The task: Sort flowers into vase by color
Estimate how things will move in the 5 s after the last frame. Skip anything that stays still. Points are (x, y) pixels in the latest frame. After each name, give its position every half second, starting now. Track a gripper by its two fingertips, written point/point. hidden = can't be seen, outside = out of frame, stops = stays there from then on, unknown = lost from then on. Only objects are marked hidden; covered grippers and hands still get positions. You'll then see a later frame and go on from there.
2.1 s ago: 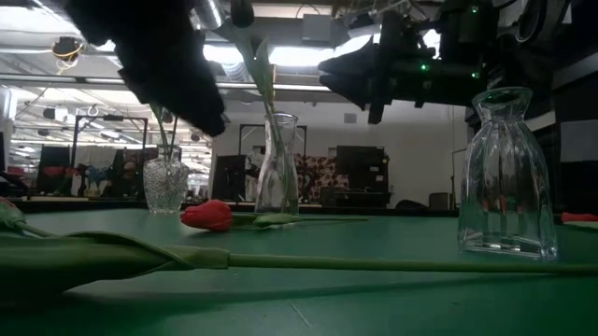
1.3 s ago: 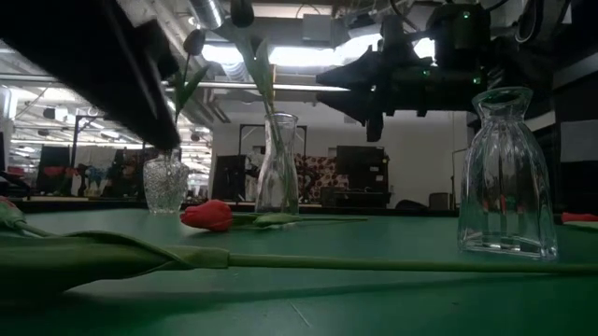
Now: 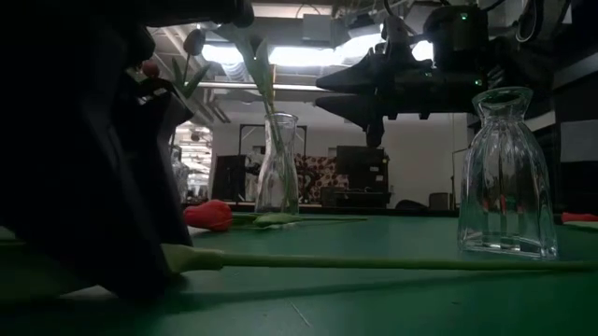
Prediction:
dark purple tulip with long stem: (183, 261) (183, 265) (178, 197) (188, 102) (264, 34) (307, 30) (314, 40) (319, 49) (318, 49) (322, 49) (323, 49)
robot's left gripper: (177, 272)/(158, 292) (156, 284)/(154, 285) (125, 199)/(123, 200) (135, 107)/(133, 107) (220, 47)/(218, 48) (263, 30)/(261, 31) (268, 24)/(267, 25) stops
robot's right gripper: (304, 91)/(304, 107) (304, 91)/(304, 106) (306, 78)/(304, 95) (323, 36)/(314, 57) (336, 15)/(325, 44) outside (329, 37)/(322, 62) (304, 54)/(300, 75) (297, 66)/(293, 86) (313, 95)/(308, 113) (329, 75)/(321, 96)

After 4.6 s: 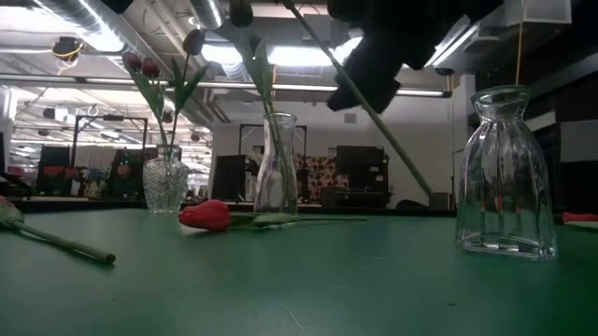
dark purple tulip with long stem: (323, 49) (323, 49) (322, 49) (321, 49) (319, 51) (316, 53) (302, 47) (279, 19) (285, 26) (294, 48) (296, 59)
robot's left gripper: (274, 21)/(272, 23) (273, 24)/(271, 25) (273, 23)/(271, 25) (274, 23)/(272, 24) (274, 18)/(272, 21) outside/(271, 2) outside outside outside outside outside
robot's right gripper: (324, 102)/(317, 120) (322, 61)/(314, 85) (315, 80)/(307, 104) (309, 88)/(304, 101) (306, 97)/(306, 97) (304, 94)/(303, 95) (284, 90)/(283, 91) outside (285, 19)/(285, 20) (287, 36)/(287, 36) (288, 44)/(288, 45)

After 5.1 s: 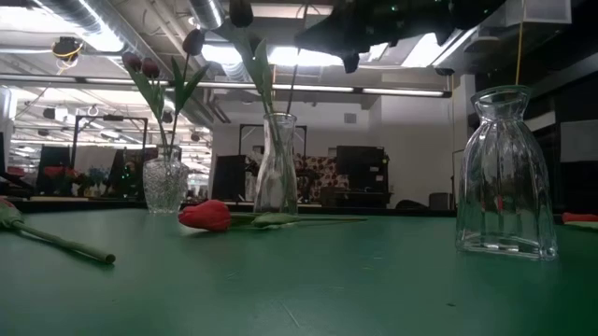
dark purple tulip with long stem: (296, 61) (295, 68) (294, 76) (293, 84) (290, 95) (287, 105) (282, 105) stops
slender clear glass vase: (278, 170) (278, 170) (278, 170) (278, 170) (278, 170) (277, 170) (272, 169) (267, 169) stops
tall dark purple tulip: (263, 93) (263, 93) (263, 93) (263, 93) (263, 93) (263, 94) (259, 95) (255, 96) stops
robot's left gripper: outside outside outside outside outside outside outside outside outside (196, 115)/(195, 105) (233, 169)/(240, 166)
robot's right gripper: (287, 48)/(287, 49) (280, 60)/(280, 60) (279, 73)/(280, 74) (278, 101)/(279, 104) (293, 83)/(295, 95) (314, 84)/(307, 95) (263, 162)/(252, 157) (253, 191)/(244, 183) (292, 210)/(281, 202) (330, 171)/(318, 169) (370, 125)/(359, 126)

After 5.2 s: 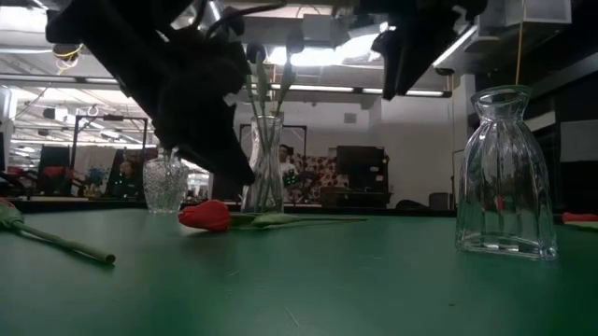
red tulip: (257, 219) (262, 220) (268, 221) (273, 221) (309, 135) (343, 69) (346, 60) (347, 63) (347, 65) hidden hidden
robot's left gripper: (236, 184)/(243, 185) (239, 201)/(246, 204) (229, 226)/(235, 228) (230, 220)/(230, 220) (251, 145)/(251, 145) (279, 86)/(279, 86) (278, 87)/(278, 87) (277, 87)/(277, 87) (277, 87)/(278, 87) (277, 79)/(277, 78) outside
robot's right gripper: (377, 104)/(368, 107) (379, 86)/(371, 91) (379, 85)/(372, 91) (381, 83)/(373, 90) outside/(366, 19) (366, 56)/(342, 68) (361, 81)/(344, 87) (359, 86)/(346, 92) (360, 97)/(351, 99) (359, 101)/(358, 101) (347, 106)/(347, 106)

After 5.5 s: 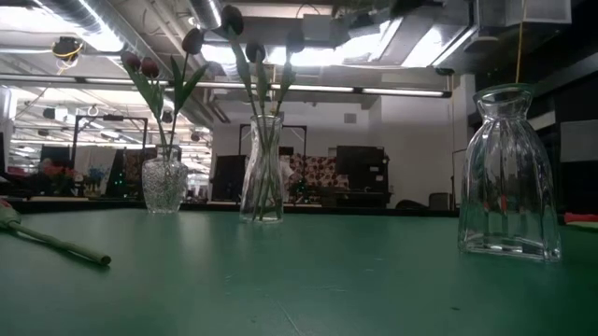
red tulip: hidden (528, 14) (523, 22) (514, 39) (502, 58) (490, 77) (486, 91) stops
robot's right gripper: (379, 26)/(379, 26) outside outside outside outside outside outside/(410, 15) (476, 51)/(464, 70) (596, 172)/outside outside (592, 253)/outside

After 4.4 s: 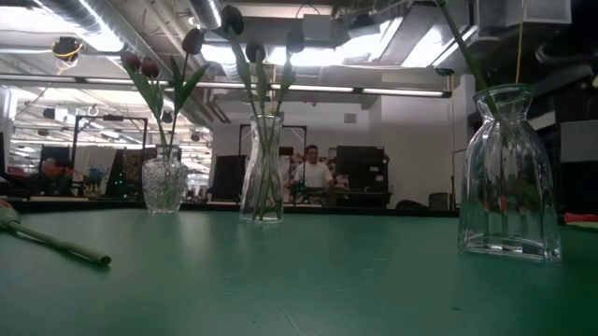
red tulip: (581, 220) (581, 220) (573, 219) (539, 194) (525, 131) (505, 64) hidden hidden hidden hidden hidden
robot's right gripper: (596, 216)/outside (590, 251)/outside outside (546, 212)/(546, 212) (446, 118)/(446, 118) (449, 45)/(449, 45) outside outside outside outside outside

